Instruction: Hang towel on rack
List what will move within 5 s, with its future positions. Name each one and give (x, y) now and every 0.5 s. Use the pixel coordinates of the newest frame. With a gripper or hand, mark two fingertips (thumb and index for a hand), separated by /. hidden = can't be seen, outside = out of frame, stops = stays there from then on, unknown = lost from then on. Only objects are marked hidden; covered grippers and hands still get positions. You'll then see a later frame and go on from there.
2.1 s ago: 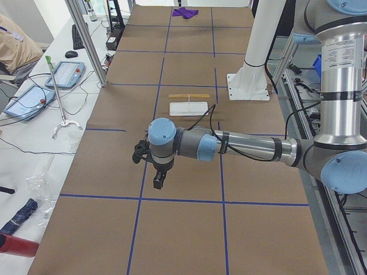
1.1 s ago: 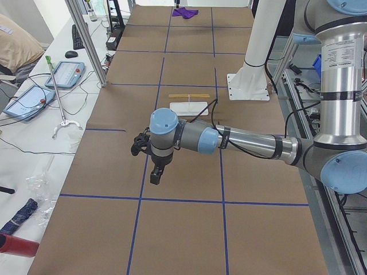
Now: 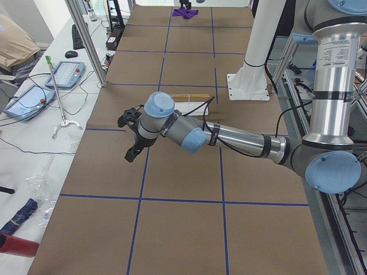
purple towel: (185, 13) (185, 13) (185, 13) (185, 13) (184, 12) (182, 10) (180, 9) (176, 14) (170, 26) (166, 38) (169, 49)
hand on the left: outside outside outside outside outside outside outside (52, 38)/(54, 36) (54, 38)/(57, 36) (57, 38)/(60, 36) (59, 39)/(63, 37)
hand on the right: outside outside outside outside outside outside outside (39, 38)/(37, 41) (48, 39)/(47, 43) (55, 40)/(55, 44) (58, 40)/(58, 44)
robot's left gripper: (131, 160)/(145, 146) (130, 159)/(144, 145) (130, 158)/(145, 144) (130, 157)/(145, 144) (130, 157)/(144, 143) (129, 156)/(144, 143) (128, 152)/(143, 140) (131, 146)/(147, 135) (128, 126)/(142, 115) (137, 99)/(147, 86) (157, 72)/(157, 58)
robot's right gripper: (187, 14)/(182, 10) (194, 13)/(188, 9) (198, 14)/(193, 10) (198, 14)/(195, 12) (195, 12)/(195, 12) (188, 4)/(188, 4) outside outside (167, 5)/(167, 5) (167, 23)/(167, 22) (171, 31)/(171, 31)

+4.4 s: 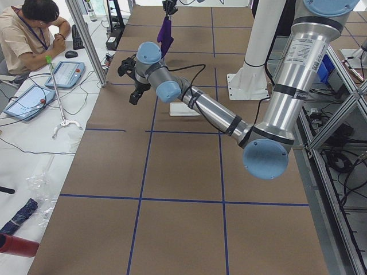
purple towel: (165, 37) (168, 47) (172, 56) (177, 58) (176, 58) (177, 58) (177, 62) (177, 67) (179, 78) (182, 87) (184, 93)
robot's left gripper: (135, 103)/(146, 90) (154, 75)/(155, 61) (164, 58)/(160, 49) (168, 52)/(162, 46) (175, 51)/(169, 45) (175, 51)/(171, 46) (173, 49)/(173, 48) (174, 51)/(174, 51) (178, 63)/(178, 63) (182, 82)/(182, 82) (182, 100)/(182, 100)
robot's right gripper: (167, 20)/(167, 20) (170, 31)/(170, 31) (173, 33)/(173, 33) (177, 35)/(177, 35) (178, 35)/(178, 34) (178, 34)/(178, 34) (179, 35)/(179, 35) (186, 42)/(182, 39) (183, 37)/(177, 31) (176, 30)/(171, 24) (174, 21)/(169, 15)

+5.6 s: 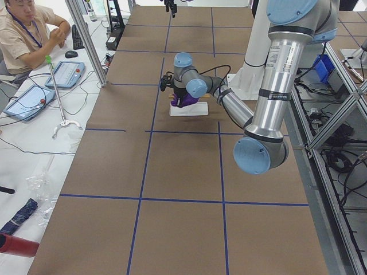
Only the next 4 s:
hand on the left: (54, 32)/(60, 29) (45, 27)/(47, 23) (36, 23)/(35, 17) (31, 21)/(28, 13) (31, 20)/(28, 13) (30, 20)/(27, 13) (30, 20)/(27, 13) (36, 21)/(37, 16) (40, 21)/(44, 18)
robot's left gripper: (180, 107)/(180, 107) (175, 112)/(178, 105) (162, 127)/(168, 115) (155, 167)/(163, 150) (163, 199)/(171, 179) (168, 203)/(175, 183) (165, 196)/(173, 176) stops
robot's right gripper: (174, 18)/(168, 12) (175, 14)/(170, 8) (182, 6)/(180, 0) (185, 4)/outside stops

